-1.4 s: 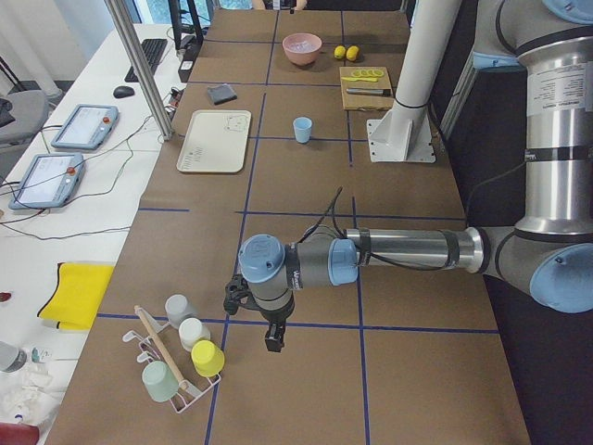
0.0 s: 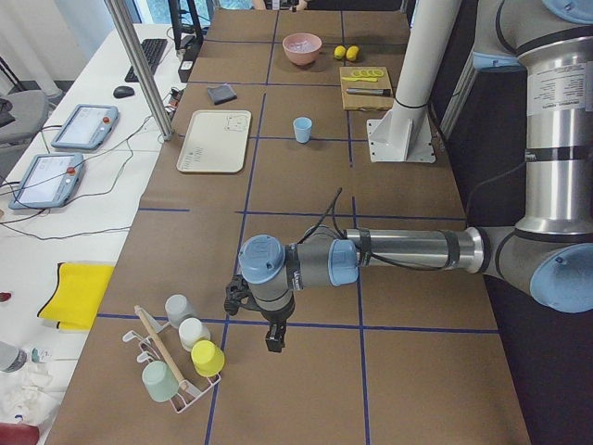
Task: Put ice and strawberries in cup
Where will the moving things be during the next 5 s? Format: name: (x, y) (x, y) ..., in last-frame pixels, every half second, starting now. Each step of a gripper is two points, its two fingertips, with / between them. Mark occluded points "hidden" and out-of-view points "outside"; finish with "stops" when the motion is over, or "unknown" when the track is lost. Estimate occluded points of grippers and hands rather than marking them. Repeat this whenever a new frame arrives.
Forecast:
clear ice cube: (296, 47) (296, 47) (296, 47) (296, 47) (296, 47) (296, 47) (296, 46) (293, 41) (291, 35) (289, 34) (289, 39)
right gripper: (294, 12)/(294, 11) (296, 19)/(296, 18) (297, 26)/(297, 24) (298, 34)/(298, 32) (297, 41)/(297, 39) (297, 44)/(297, 43) (296, 46)/(296, 45) (293, 41)/(294, 39) (291, 35)/(291, 34) (289, 34)/(290, 33) (289, 39)/(290, 38)

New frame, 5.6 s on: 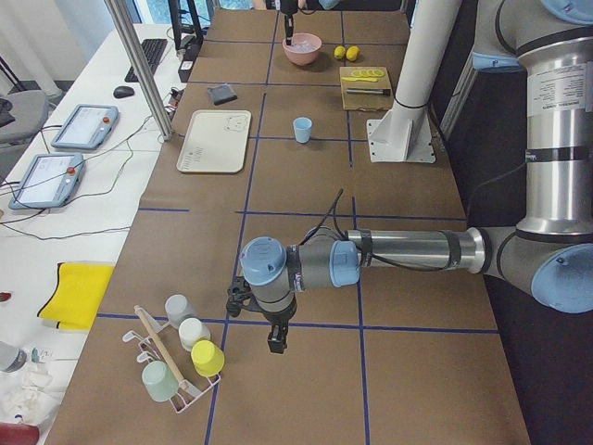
clear ice cube: (288, 45) (295, 64) (296, 85) (296, 107) (299, 115) (300, 121) hidden hidden hidden hidden hidden
right gripper: (288, 45)/(289, 44) (295, 64)/(295, 63) (296, 85)/(296, 84) (296, 107)/(297, 106) (299, 115)/(299, 114) (300, 121)/(300, 120) (300, 121)/(301, 118) (297, 106)/(298, 101) (295, 89)/(295, 82) (298, 66)/(295, 59) (301, 44)/(295, 36)

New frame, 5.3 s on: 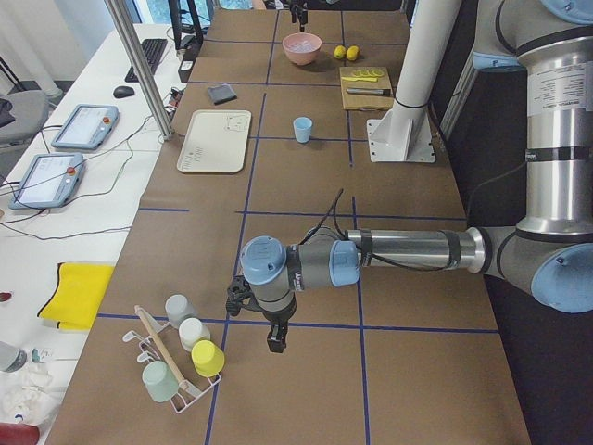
clear ice cube: (305, 49) (305, 49) (305, 49) (305, 49) (305, 49) (305, 49) (305, 49) (305, 49) (305, 49) (301, 37) (298, 33)
right gripper: (303, 31)/(295, 22) (304, 36)/(296, 28) (305, 42)/(297, 33) (307, 46)/(298, 38) (308, 49)/(299, 41) (308, 51)/(300, 43) (307, 51)/(301, 45) (307, 51)/(303, 47) (306, 51)/(303, 47) (302, 39)/(299, 35) (300, 34)/(296, 31)

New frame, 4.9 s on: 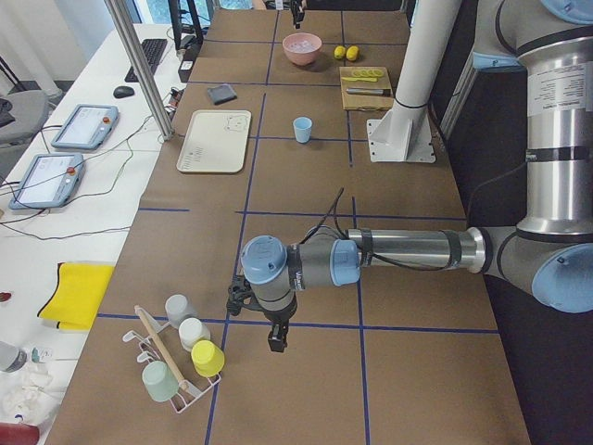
clear ice cube: (297, 28) (300, 49) (302, 70) (305, 91) (304, 106) (303, 120) hidden hidden hidden hidden hidden
right gripper: (299, 29)/(296, 26) (301, 50)/(299, 47) (302, 71)/(302, 68) (304, 92)/(306, 89) (303, 107)/(305, 104) (303, 121)/(304, 119) (300, 117)/(302, 114) (298, 113)/(299, 108) (296, 97)/(298, 91) (295, 70)/(297, 63) (299, 50)/(297, 43)

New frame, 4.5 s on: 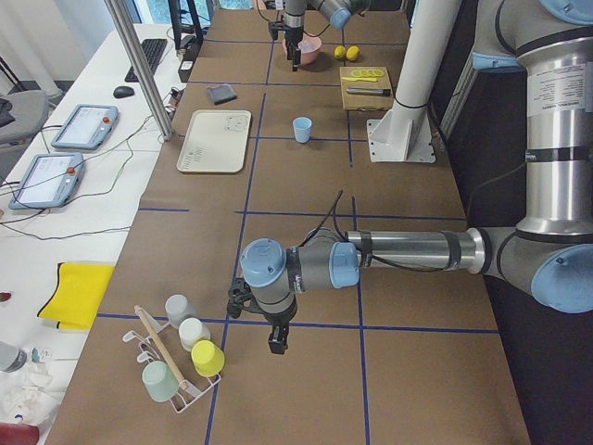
clear ice cube: (303, 44) (303, 44) (303, 44) (303, 44) (303, 44) (303, 44) (303, 44) (303, 44) (303, 44) (302, 41) (298, 31)
right gripper: (295, 71)/(297, 65) (299, 52)/(297, 45) (303, 33)/(296, 25) (304, 33)/(296, 25) (304, 39)/(296, 31) (305, 44)/(297, 35) (307, 46)/(298, 38) (306, 46)/(299, 40) (305, 45)/(300, 41) (302, 41)/(300, 38) (299, 31)/(297, 29)

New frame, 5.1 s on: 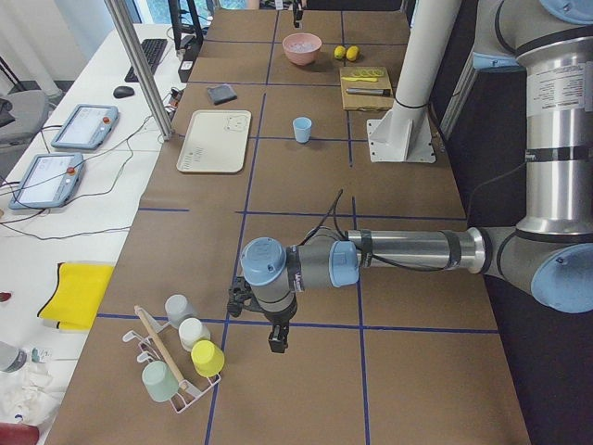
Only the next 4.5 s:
clear ice cube: (296, 28) (294, 49) (294, 69) (296, 87) (297, 100) (298, 110) (298, 118) hidden hidden hidden
left gripper: (278, 352)/(279, 348) (278, 352)/(279, 347) (278, 351)/(279, 347) (278, 351)/(279, 347) (278, 351)/(279, 346) (279, 350)/(280, 344) (278, 348)/(279, 342) (272, 344)/(274, 339) (267, 340)/(269, 335) (251, 329)/(254, 325)
right gripper: (297, 28)/(296, 26) (295, 49)/(294, 48) (294, 70)/(294, 68) (296, 88)/(297, 86) (297, 101)/(298, 99) (298, 111)/(299, 108) (297, 115)/(298, 112) (289, 91)/(289, 88) (280, 68)/(281, 64) (278, 35)/(279, 32)

